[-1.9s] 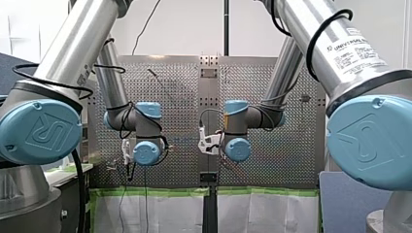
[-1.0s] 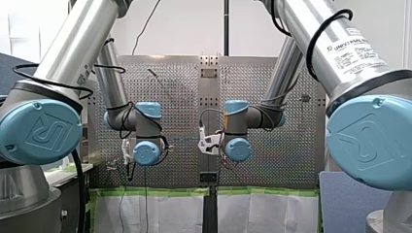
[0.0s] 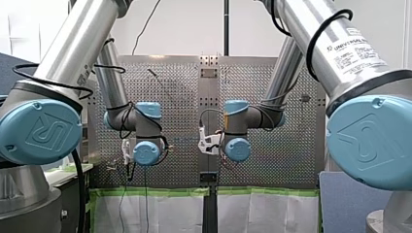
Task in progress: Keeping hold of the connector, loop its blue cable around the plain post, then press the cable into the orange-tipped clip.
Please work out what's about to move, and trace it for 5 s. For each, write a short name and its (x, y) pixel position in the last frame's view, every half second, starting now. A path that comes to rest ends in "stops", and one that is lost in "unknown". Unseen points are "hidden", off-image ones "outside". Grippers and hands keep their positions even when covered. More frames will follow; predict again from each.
robot's left gripper: (162, 142) (162, 142) (162, 142) (162, 142) (162, 142) (162, 143) (158, 156) (158, 156) (158, 156) (155, 153) (159, 134)
robot's right gripper: (221, 137) (221, 137) (221, 137) (221, 137) (221, 137) (221, 137) (221, 137) (220, 144) (221, 156) (221, 151) (218, 125)

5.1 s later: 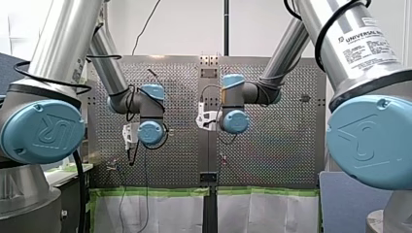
blue cable with connector: (145, 175) (149, 163) (144, 154) (141, 145) (138, 138) (132, 132) (126, 126) (124, 127) (125, 129) (128, 128) (131, 128)
robot's left gripper: (161, 129) (159, 105) (153, 80) (148, 50) (145, 42) (141, 50) (133, 51) (125, 69) (131, 76) (136, 88) (136, 91)
robot's right gripper: (217, 120) (218, 87) (219, 65) (215, 68) (212, 67) (210, 67) (212, 66) (213, 72) (215, 82) (213, 103) (210, 121)

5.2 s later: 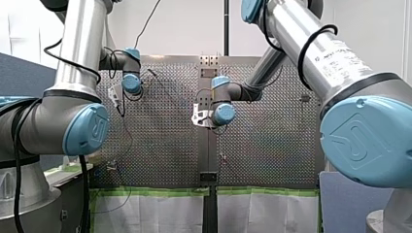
blue cable with connector: (132, 129) (135, 130) (137, 130) (140, 131) (144, 133) (148, 135) (149, 134) (150, 133) stops
robot's left gripper: (136, 90) (138, 94) (138, 98) stops
robot's right gripper: (210, 124) (209, 141) (211, 159) (220, 184) (234, 206) (242, 223) (245, 209) (247, 198) (250, 185) (249, 162) (250, 158)

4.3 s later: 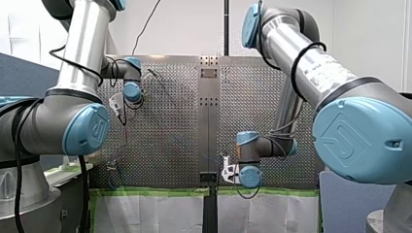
robot's left gripper: (137, 99) (137, 100) (136, 100) (133, 104) (136, 105) (140, 100) (138, 97) (132, 72) (128, 42) (140, 34) (149, 47)
robot's right gripper: (249, 170) (249, 153) (250, 160) stops

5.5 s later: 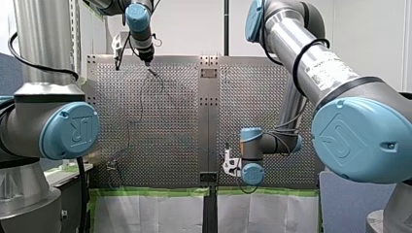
robot's left gripper: (148, 60) (144, 62) (138, 62) (138, 61) (147, 62) (158, 66) (170, 75) (172, 86) (170, 87) (163, 98) (159, 100)

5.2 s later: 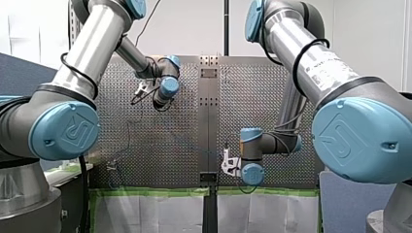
robot's left gripper: (159, 104) (161, 118) (166, 121) (176, 137) (185, 148) (196, 155) (204, 164) (210, 166) (213, 167) (207, 156) (212, 154)

